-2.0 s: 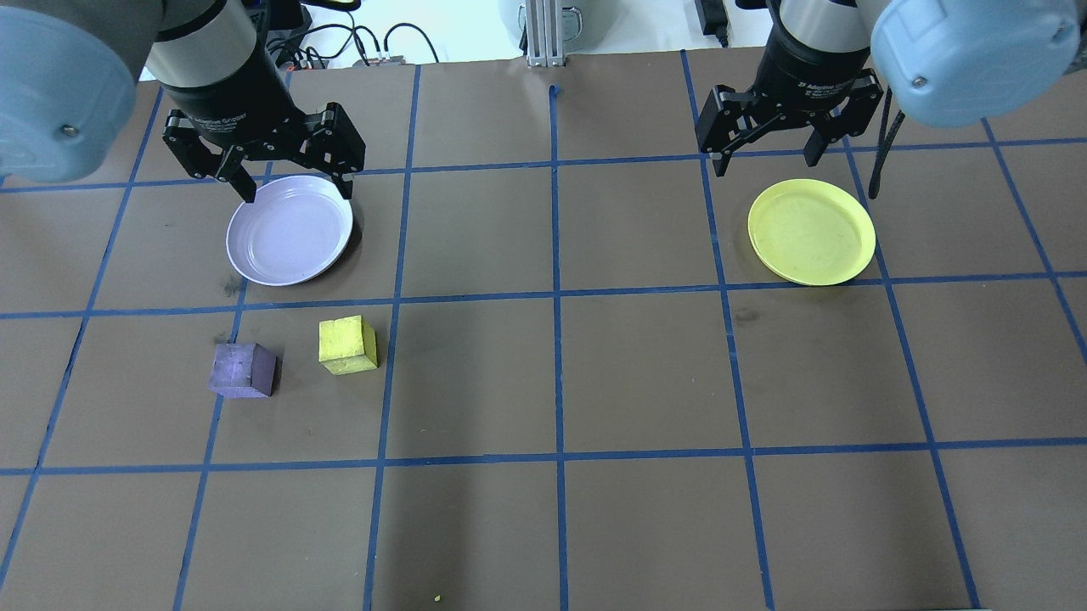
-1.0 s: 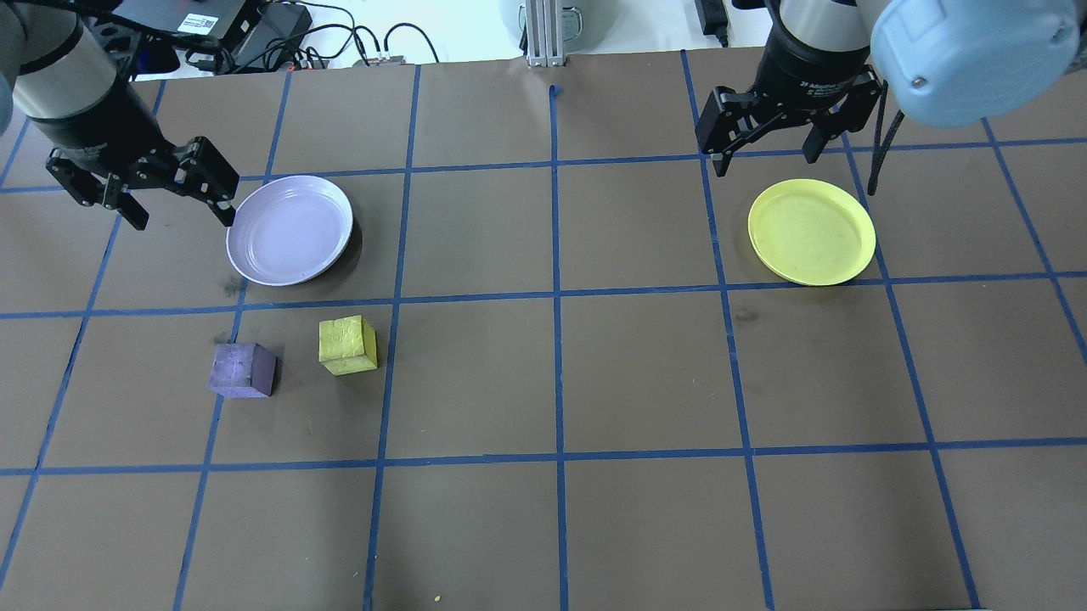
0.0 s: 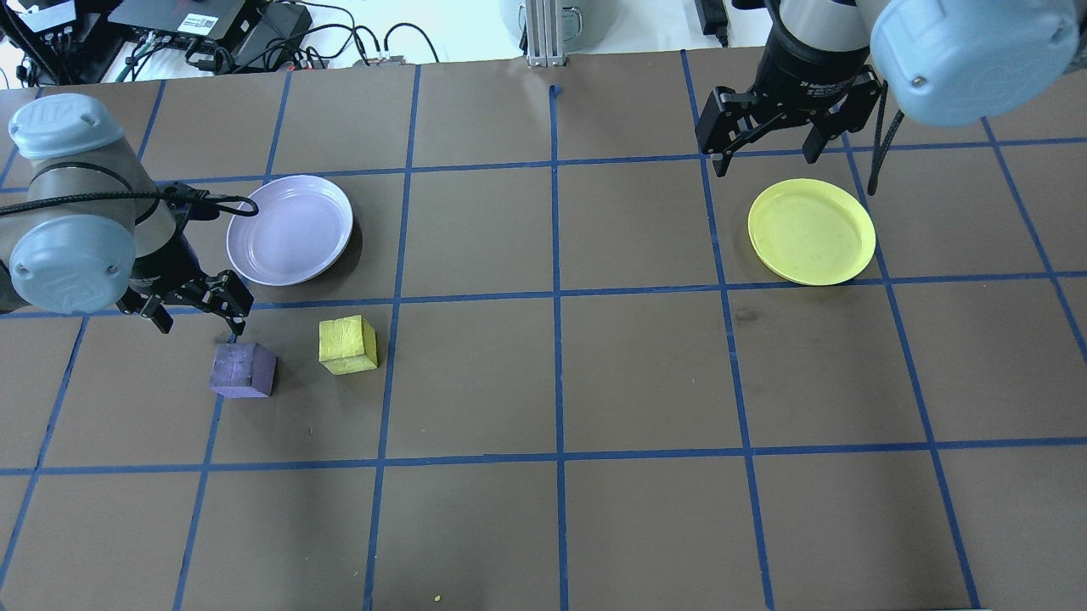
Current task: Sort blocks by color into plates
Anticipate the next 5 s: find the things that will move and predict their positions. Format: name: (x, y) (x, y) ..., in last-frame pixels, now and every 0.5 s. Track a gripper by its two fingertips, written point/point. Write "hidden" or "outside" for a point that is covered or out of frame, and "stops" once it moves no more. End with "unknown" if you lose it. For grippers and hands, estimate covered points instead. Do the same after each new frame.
purple block: (243, 370) (243, 370) (242, 371) (241, 372) (239, 372) (235, 373) (215, 368) (209, 270) (244, 221) (260, 217) (266, 223)
robot's left gripper: (168, 327)/(236, 329) (198, 346)/(262, 345) (185, 365)/(247, 360) (183, 370)/(246, 363) (218, 381)/(237, 379) (231, 380)/(231, 380) (206, 374)/(206, 374) (190, 270)/(190, 270) (240, 219)/(241, 219) (253, 221)/(261, 221) (232, 220)/(284, 221)

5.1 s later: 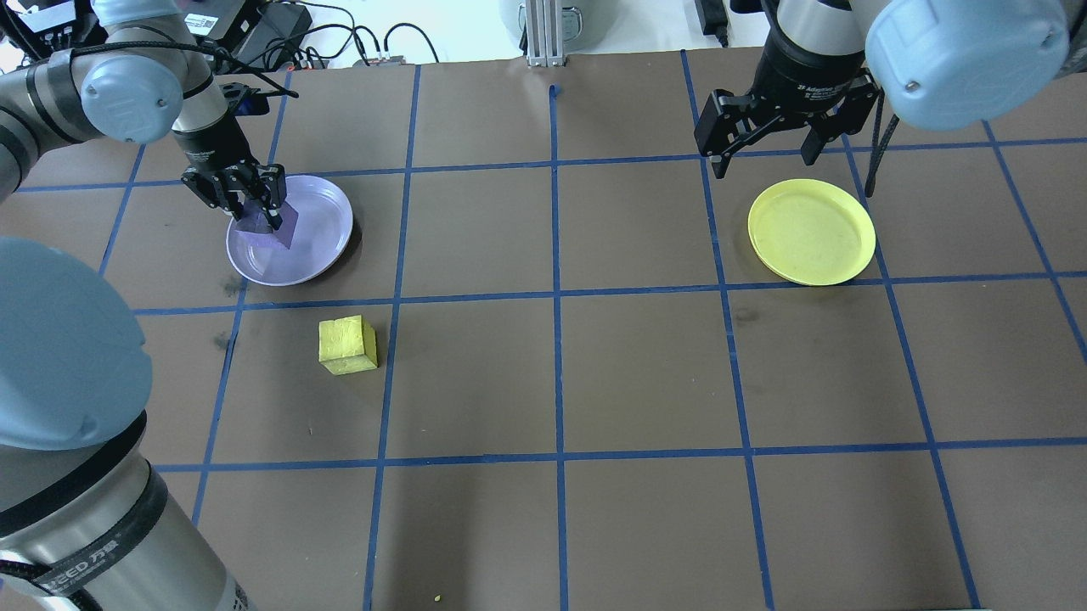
yellow block: (346, 345) (346, 345) (346, 345) (346, 345) (346, 345) (346, 345) (347, 346) (355, 348) (439, 315) (545, 321) (608, 355)
robot's left gripper: (231, 221)/(286, 221) (239, 228)/(295, 228) (223, 224)/(287, 216) (250, 278)/(317, 259) (289, 338)/(351, 318) (301, 352)/(363, 335) (338, 356)/(345, 355) (354, 358)/(354, 358) (441, 321)/(441, 321) (558, 334)/(558, 334) (597, 368)/(627, 364)
robot's right gripper: (720, 170)/(804, 158) (720, 173)/(803, 161) (720, 172)/(803, 161) (720, 171)/(803, 160) (720, 171)/(803, 160) (720, 171)/(803, 160) (719, 170)/(803, 159) (720, 170)/(803, 160) (720, 170)/(803, 159) (721, 171)/(804, 159) (743, 171)/(828, 155)

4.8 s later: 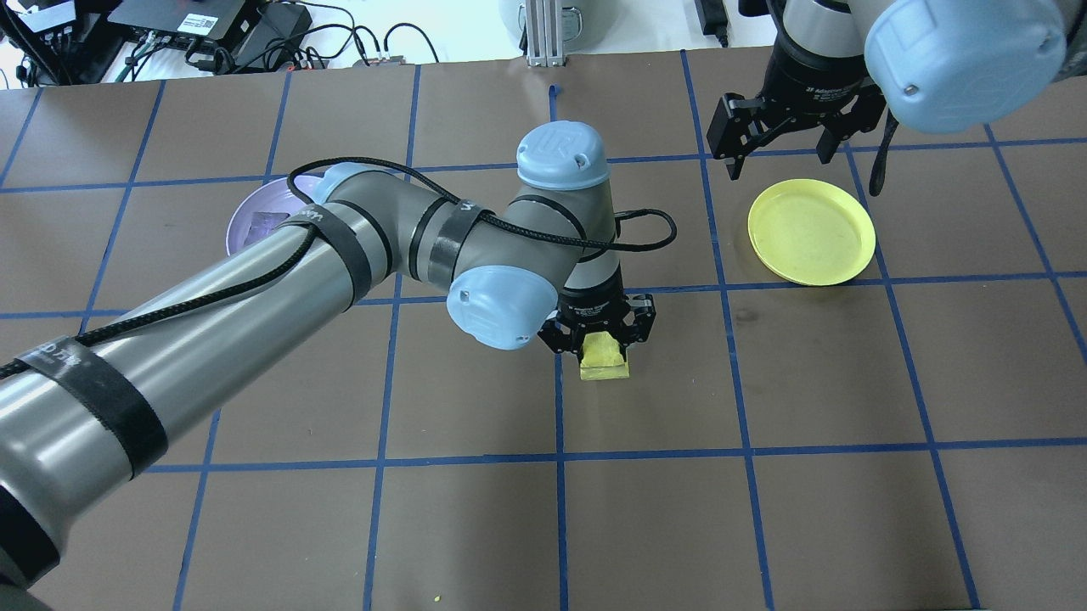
robot's left gripper: (601, 364)/(610, 362) (588, 368)/(651, 359) (596, 371)/(661, 359) (585, 343)/(653, 333) (466, 261)/(536, 255) (298, 219)/(378, 211) (225, 144)/(318, 138) (215, 123)/(311, 115) stops
robot's right gripper: (737, 171)/(821, 156) (764, 170)/(850, 154) (779, 178)/(863, 161) (775, 177)/(858, 161) (759, 195)/(840, 181) (690, 216)/(768, 210) (619, 278)/(691, 271) (592, 324)/(658, 316) (587, 347)/(651, 339) (589, 363)/(649, 355) (610, 375)/(626, 373)

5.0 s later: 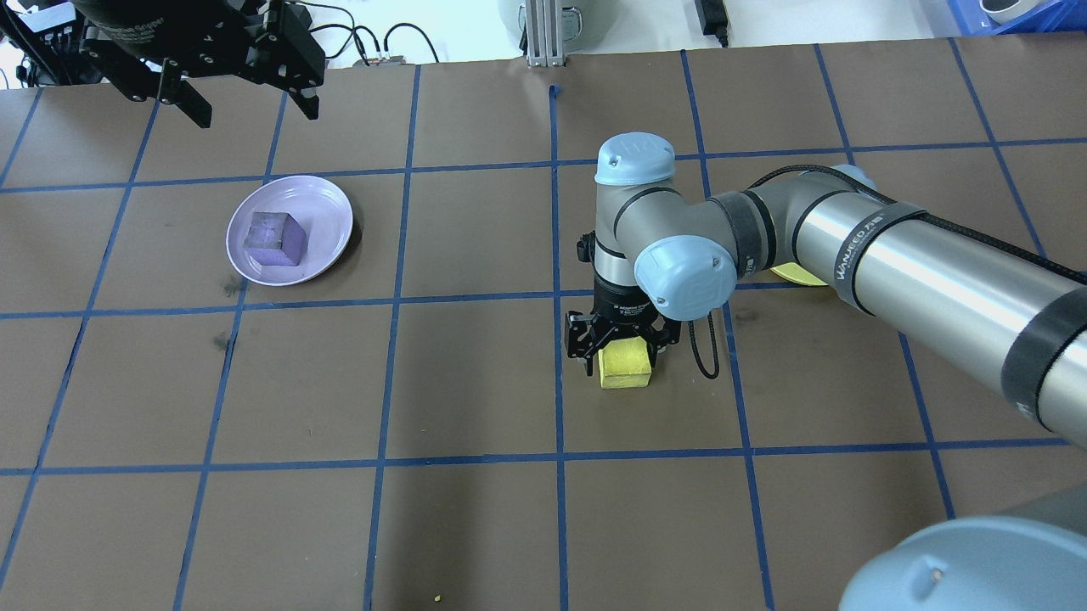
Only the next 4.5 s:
yellow block: (623, 360) (618, 358) (648, 272) (751, 206) (814, 202) (818, 215) stops
robot's right gripper: (609, 375)/(628, 372) (618, 371)/(618, 371) (637, 291)/(637, 291) (746, 208)/(746, 208) (823, 212)/(824, 212) (784, 230)/(849, 217) (791, 212)/(857, 196) (785, 175)/(861, 165) (781, 176)/(867, 174) (771, 178)/(862, 174)

